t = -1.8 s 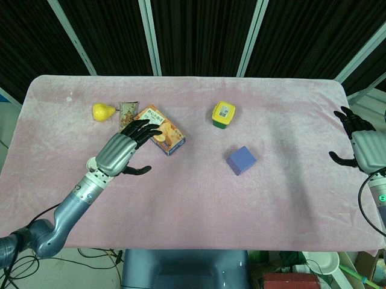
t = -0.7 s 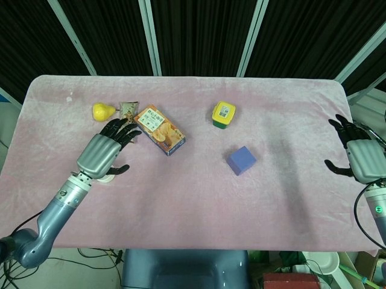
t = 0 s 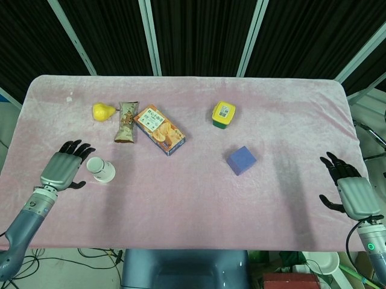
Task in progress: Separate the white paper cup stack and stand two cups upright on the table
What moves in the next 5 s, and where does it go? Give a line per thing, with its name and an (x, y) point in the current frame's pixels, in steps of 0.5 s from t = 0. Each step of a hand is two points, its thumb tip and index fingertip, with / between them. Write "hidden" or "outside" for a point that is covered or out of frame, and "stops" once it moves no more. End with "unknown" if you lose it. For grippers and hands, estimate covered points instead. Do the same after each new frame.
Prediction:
white paper cup: (101, 169) (101, 169) (101, 169) (102, 169) (111, 169) (147, 151) (179, 152) (192, 150) (197, 153) (200, 156) (203, 160)
nested white paper cups: (102, 170) (102, 170) (102, 170) (103, 170) (113, 171) (153, 152) (185, 153) (199, 152) (204, 154) (207, 158) (211, 161)
left robot hand: (84, 182)/(95, 149) (94, 181)/(104, 150) (99, 179)/(108, 154) (101, 178)/(108, 159) (110, 177)/(115, 160) (145, 158)/(148, 138) (175, 154)/(180, 139) (189, 151)/(194, 138) (193, 154)/(198, 141) (196, 157)/(202, 144) (200, 160)/(206, 147)
right robot hand: (320, 196)/(321, 158) (322, 196)/(321, 158) (323, 195)/(323, 157) (325, 194)/(326, 156) (325, 188)/(327, 149) (321, 172)/(325, 130) (306, 158)/(312, 117) (267, 155)/(262, 129) (240, 158)/(233, 138) (234, 158)/(228, 142) (229, 159)/(224, 147)

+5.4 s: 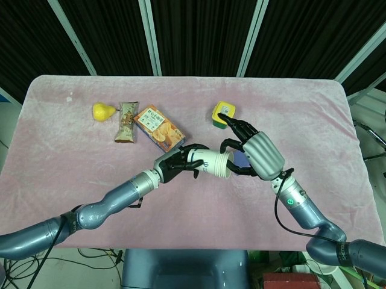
white paper cup: (206, 161) (206, 162) (207, 163) (207, 164) (201, 161) (180, 160) (154, 163) (133, 166) (137, 172) (139, 171) (141, 170)
nested white paper cups: (213, 163) (214, 164) (214, 165) (216, 166) (222, 168) (238, 170) (261, 184) (282, 199) (283, 204) (284, 205) (284, 207)
left robot hand: (202, 161)/(209, 149) (203, 162)/(209, 150) (203, 164)/(210, 152) (204, 164)/(210, 152) (197, 162)/(203, 149) (178, 162)/(182, 148) (152, 167)/(157, 152) (132, 174)/(137, 156) (136, 178)/(141, 161) (134, 178)/(141, 160) (134, 176)/(140, 156)
right robot hand: (228, 162)/(222, 152) (228, 166)/(221, 156) (228, 170)/(221, 160) (229, 172)/(222, 162) (238, 170)/(233, 159) (252, 171)/(249, 162) (269, 181)/(267, 174) (282, 191)/(281, 186) (280, 194)/(280, 190) (281, 194)/(277, 187) (283, 198)/(274, 187)

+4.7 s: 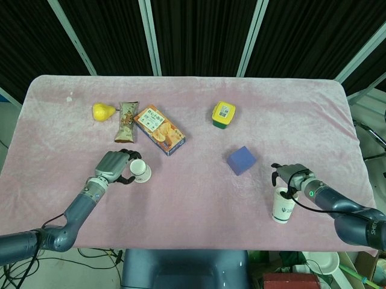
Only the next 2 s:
nested white paper cups: (284, 205) (285, 208) (288, 215) (289, 219) (289, 219)
left robot hand: (134, 178)/(141, 158) (133, 175)/(139, 155) (133, 175)/(139, 154) (130, 176)/(137, 153) (125, 178)/(133, 152)
right robot hand: (282, 193)/(274, 185) (283, 201)/(274, 189) (284, 207)/(273, 192) (286, 208)/(274, 187) (288, 203)/(276, 178)

